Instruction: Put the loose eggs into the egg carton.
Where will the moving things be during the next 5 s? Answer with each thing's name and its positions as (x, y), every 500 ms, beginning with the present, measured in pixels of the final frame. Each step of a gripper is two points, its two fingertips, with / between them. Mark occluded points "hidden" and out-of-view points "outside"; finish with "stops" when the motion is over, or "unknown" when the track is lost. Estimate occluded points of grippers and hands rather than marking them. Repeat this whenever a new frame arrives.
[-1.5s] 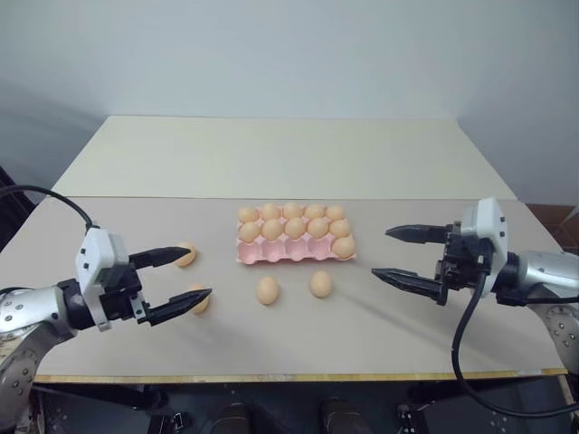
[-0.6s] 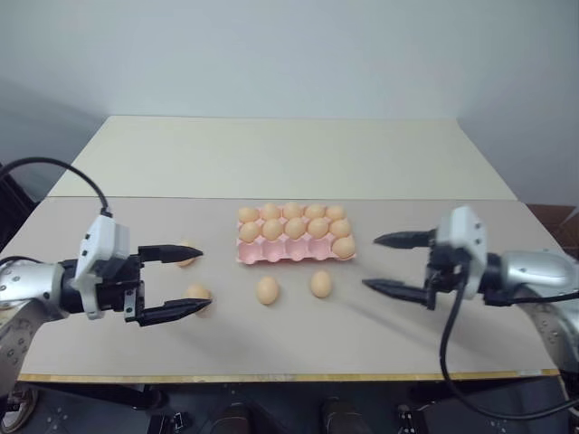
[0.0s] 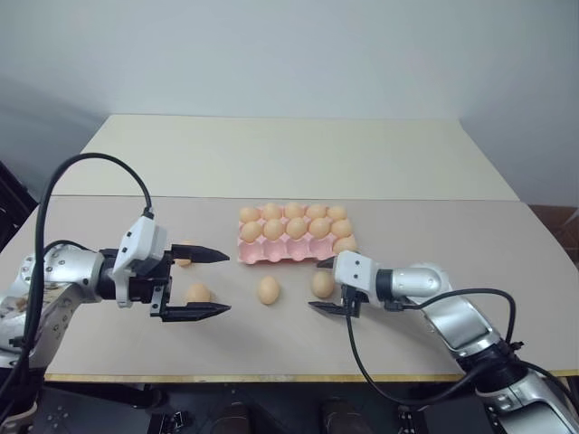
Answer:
brown egg: (323, 284) (322, 271) (322, 259) (318, 248) (318, 248) (321, 249) (318, 248) hidden hidden (317, 248) (320, 249)
brown egg: (269, 290) (269, 290) (269, 290) (266, 290) (266, 290) (269, 290) (263, 288) (284, 241) (297, 245) stops
left gripper: (230, 259)/(232, 307) (219, 250)/(224, 296) (209, 241)/(216, 285) (192, 233)/(200, 277) (186, 243)/(193, 289) (194, 246)/(200, 293) (197, 251)/(201, 299) (197, 239)/(204, 286) (192, 236)/(199, 282) (169, 234)/(179, 279) (187, 263)/(190, 308)
right gripper: (316, 265)/(308, 303) (330, 253)/(320, 292) (344, 240)/(333, 281) (367, 237)/(358, 281) (372, 241)/(365, 287) (271, 267)/(267, 308) (255, 275)/(251, 303) (280, 222)/(267, 250) (314, 210)/(297, 247) (387, 219)/(378, 266) (379, 226)/(371, 273)

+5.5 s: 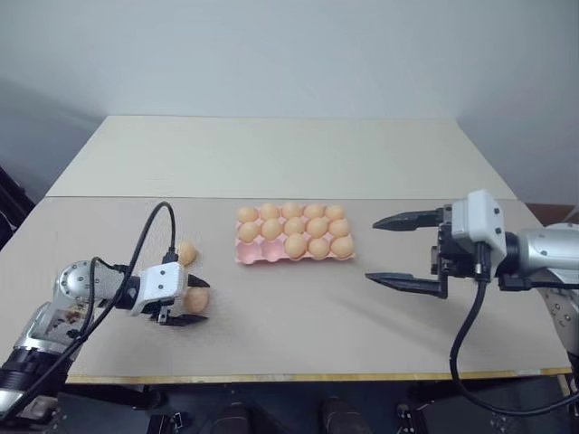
brown egg: (196, 299) (242, 244) (275, 239) (273, 248) stops
brown egg: (184, 254) (190, 253) hidden (186, 252) (186, 252) (184, 253) (187, 252) (193, 249) (242, 235) (253, 246) (251, 250)
left gripper: (210, 286)/(208, 318) (252, 230)/(257, 259) (283, 222)/(289, 249) (244, 190)/(259, 228) (157, 240)/(170, 283) (160, 240)/(177, 276) (170, 232)/(194, 257) (185, 234)/(208, 251) (239, 224)/(258, 241) (256, 210)/(272, 237) (177, 224)/(190, 260)
right gripper: (372, 226)/(365, 275) (376, 220)/(365, 268) (373, 214)/(361, 262) (372, 212)/(358, 261) (373, 227)/(364, 273) (373, 228)/(365, 273) (373, 227)/(365, 274) (375, 224)/(365, 272) (376, 221)/(363, 269) (375, 218)/(362, 266) (378, 224)/(368, 271)

